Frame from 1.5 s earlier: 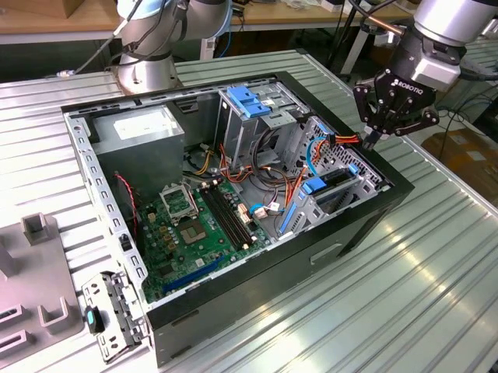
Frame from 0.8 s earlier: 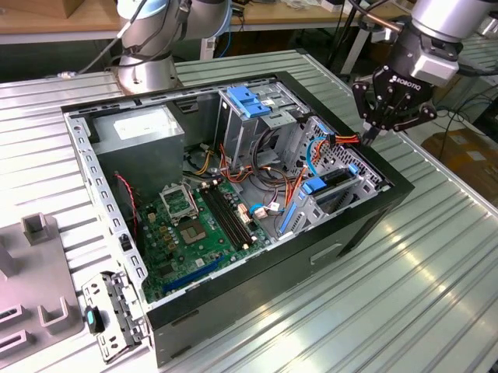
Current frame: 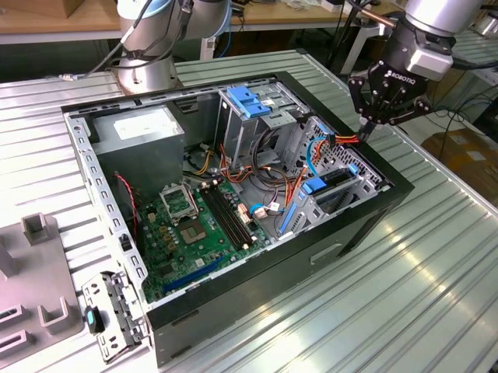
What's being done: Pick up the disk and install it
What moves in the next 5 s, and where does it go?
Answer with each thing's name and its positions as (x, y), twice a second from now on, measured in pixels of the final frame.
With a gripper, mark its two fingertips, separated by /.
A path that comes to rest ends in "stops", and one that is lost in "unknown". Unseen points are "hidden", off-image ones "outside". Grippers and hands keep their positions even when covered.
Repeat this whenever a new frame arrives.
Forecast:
gripper: (363, 134)/(364, 134) (363, 134)/(364, 134) (360, 133)/(368, 135) (357, 132)/(367, 134) stops

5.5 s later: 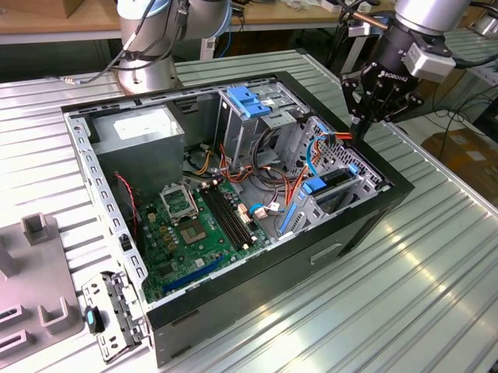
black SATA power connector with colored wires: (355, 136) (355, 136) (354, 137) (352, 138) (350, 140) (349, 141) stops

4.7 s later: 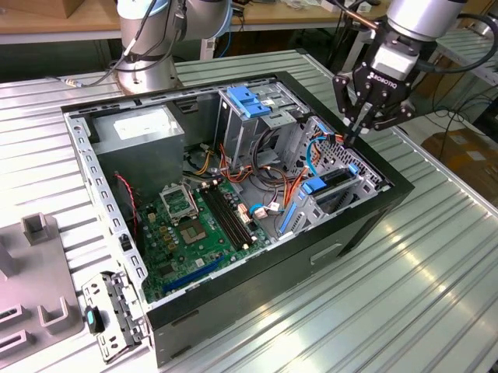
black SATA power connector with colored wires: (346, 141) (346, 141) (346, 141) (345, 141) (344, 141) (343, 141) (343, 143) (343, 145) (344, 147) (344, 149) (345, 152)
gripper: (348, 136)/(352, 138) (348, 136)/(352, 138) (348, 136)/(352, 138) (348, 136)/(351, 138) (345, 136)/(349, 138) (344, 136)/(347, 138) (344, 136)/(347, 139) (344, 138)/(348, 140) (344, 138)/(347, 141) (346, 141)/(349, 143) (349, 146)/(352, 148)

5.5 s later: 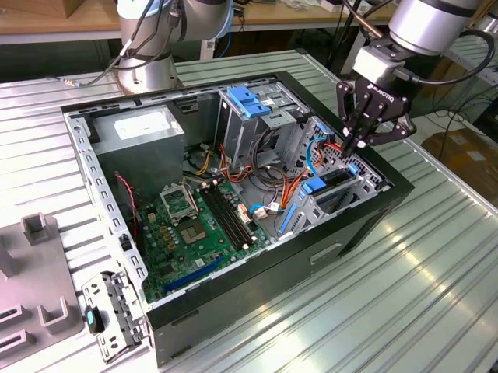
black SATA power connector with colored wires: (345, 153) (343, 157) (342, 160) (341, 161) (341, 163) stops
gripper: (348, 148)/(351, 151) (345, 150)/(348, 152) (345, 154)/(348, 157) (343, 156)/(346, 159) (344, 159)/(347, 161) stops

